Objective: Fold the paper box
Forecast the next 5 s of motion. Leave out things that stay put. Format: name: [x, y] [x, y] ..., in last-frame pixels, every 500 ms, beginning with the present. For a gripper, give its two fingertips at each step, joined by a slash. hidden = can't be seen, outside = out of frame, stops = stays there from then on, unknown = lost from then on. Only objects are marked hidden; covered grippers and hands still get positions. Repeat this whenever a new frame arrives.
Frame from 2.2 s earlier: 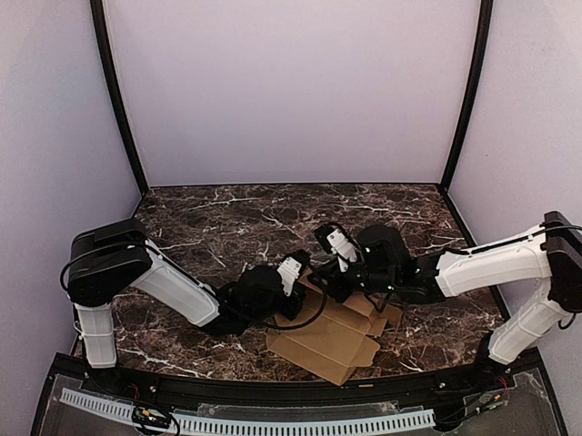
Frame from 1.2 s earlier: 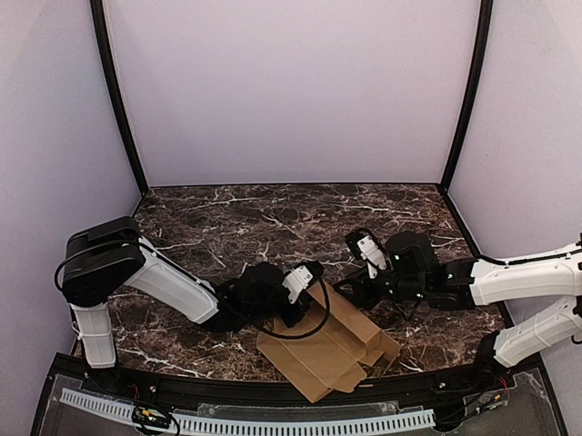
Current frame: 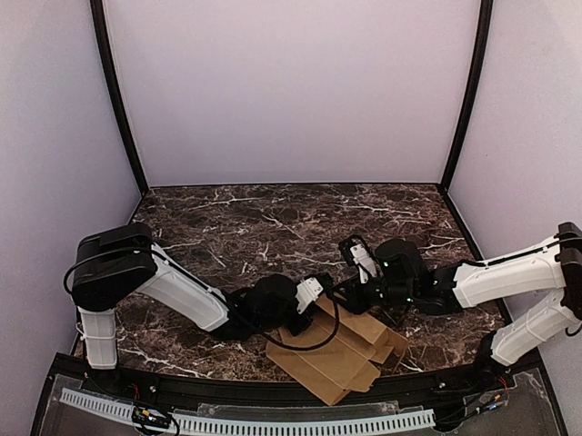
robot's left gripper: [316, 299]/[321, 306] [316, 300]/[317, 300] [313, 299]/[319, 306] [307, 295]/[319, 309] [303, 294]/[316, 309] [286, 293]/[301, 312] [295, 261]/[310, 275] [309, 292]/[320, 301] [308, 296]/[319, 303] [311, 299]/[316, 302] [313, 300]/[315, 300]
robot's right gripper: [328, 294]/[333, 291] [329, 292]/[333, 290] [329, 294]/[334, 292] [330, 295]/[338, 291] [332, 296]/[341, 291] [333, 289]/[343, 284] [347, 286]/[361, 278] [363, 299]/[377, 292] [362, 305]/[375, 298] [356, 309]/[368, 303] [354, 309]/[364, 303]

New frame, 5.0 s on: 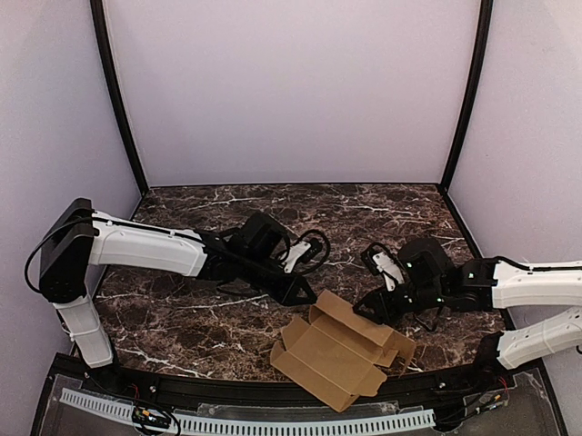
robot's left gripper: [313, 300]/[315, 301] [313, 298]/[314, 299] [301, 286]/[308, 290] [282, 287]/[293, 296] [283, 294]/[294, 307] [292, 305]/[303, 320] [304, 298]/[315, 310] [305, 301]/[314, 310] [308, 302]/[314, 308] [313, 301]/[317, 305] [317, 303]/[317, 304]
robot's right gripper: [354, 309]/[364, 303] [359, 304]/[371, 297] [377, 305]/[393, 298] [375, 323]/[393, 316] [365, 319]/[383, 310] [362, 314]/[380, 305] [363, 310]/[380, 302] stops

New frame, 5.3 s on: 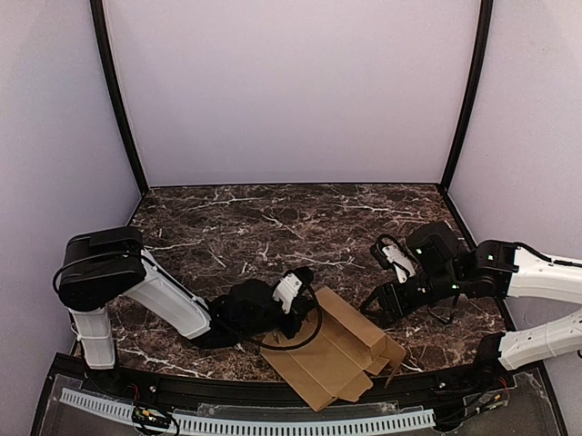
brown cardboard box: [329, 346] [313, 330] [297, 315] [296, 313] [293, 312] [292, 311] [290, 313] [290, 312] [291, 312] [287, 300] [284, 292]
robot's left gripper: [314, 301]/[315, 301] [284, 282]/[285, 282] [258, 283]/[259, 284] [256, 284]/[256, 285] [253, 283]/[253, 283] [252, 282]/[253, 282] [251, 283]/[252, 283] [250, 282]/[250, 282] [250, 282]/[250, 283] [249, 275]/[250, 275] [244, 274]/[244, 274]
robot's right gripper: [362, 309]/[379, 302] [354, 283]/[372, 275] [334, 275]/[354, 270] [324, 268]/[342, 267] [322, 277]/[339, 278] [317, 273]/[331, 276] [319, 278]/[329, 282] [323, 277]/[325, 278] [325, 269]/[335, 273] [365, 263]/[377, 266] [371, 291]/[384, 295]

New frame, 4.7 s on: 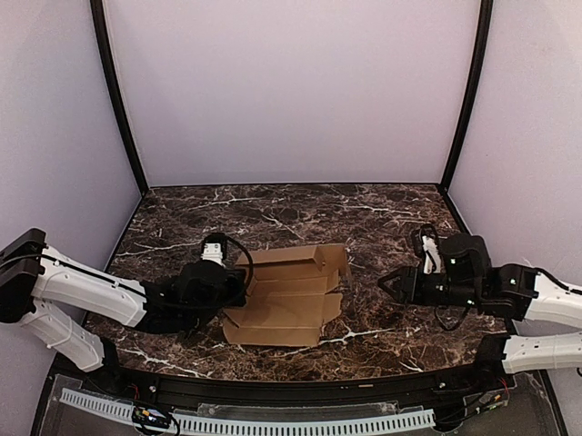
brown cardboard box: [285, 294] [283, 291] [284, 284] [284, 280] [285, 278] [287, 278] [288, 281] [288, 293] [290, 305] [289, 311] [285, 310]
robot's left gripper: [243, 272]/[244, 272] [245, 276]/[245, 275] [250, 274]/[251, 274] [254, 273]/[254, 273] [254, 273]/[254, 273] [253, 267]/[253, 267] [254, 267]/[254, 267] [252, 267]/[252, 267] [261, 272]/[261, 272] [262, 272]/[262, 273] [258, 269]/[258, 269]
robot's right gripper: [380, 281]/[394, 284] [357, 287]/[368, 292] [346, 269]/[349, 277] [334, 258]/[336, 266] [323, 261]/[324, 268] [323, 265]/[323, 266] [339, 262]/[341, 268] [371, 270]/[378, 265] [361, 270]/[366, 256] [364, 289]/[364, 274] [375, 300]/[373, 285]

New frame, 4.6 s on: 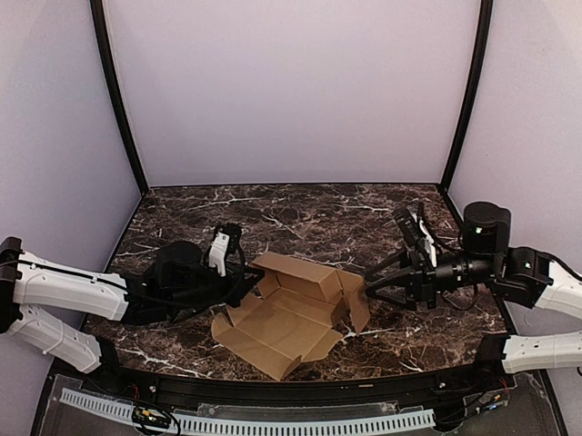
brown cardboard box: [288, 312] [285, 310] [284, 306] [281, 304] [273, 302] [266, 300] [265, 298] [268, 298] [272, 297] [276, 293] [279, 292]
robot's left gripper: [262, 272]/[262, 272] [258, 269]/[258, 269] [262, 264]/[262, 264] [263, 264]/[264, 265] [259, 259]/[260, 259] [255, 260]/[256, 260] [253, 259]/[253, 259] [253, 264]/[253, 264] [249, 266]/[249, 266] [245, 268]/[246, 268] [245, 269]/[245, 269]
robot's right gripper: [367, 292]/[366, 278] [372, 302]/[370, 288] [355, 306]/[356, 292] [347, 291]/[349, 278] [333, 297]/[337, 284] [323, 303]/[329, 289] [318, 304]/[327, 290] [317, 295]/[330, 284] [309, 286]/[325, 277] [306, 279]/[323, 271] [311, 280]/[328, 273]

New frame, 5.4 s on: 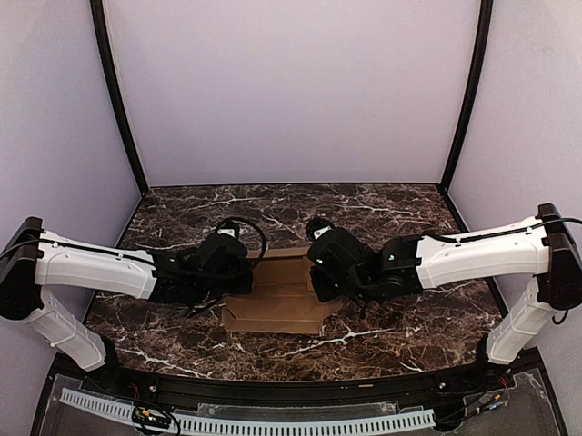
brown cardboard box: [281, 291] [285, 292] [289, 294] [293, 295] [296, 295] [298, 295] [298, 296] [297, 296] [295, 298] [293, 303] [290, 308]
robot's left gripper: [246, 270]/[246, 270] [247, 271]/[247, 271] [249, 275]/[250, 275] [254, 278]/[254, 278] [257, 278]/[257, 278] [255, 280]/[255, 280] stops
robot's right gripper: [314, 275]/[327, 270] [322, 272]/[328, 270] [324, 270]/[331, 268] [336, 269]/[337, 268] [339, 266]/[340, 266] [333, 267]/[339, 265] [336, 267]/[337, 267] [324, 264]/[340, 258] [327, 260]/[337, 257] [327, 269]/[337, 265] [323, 278]/[336, 274]

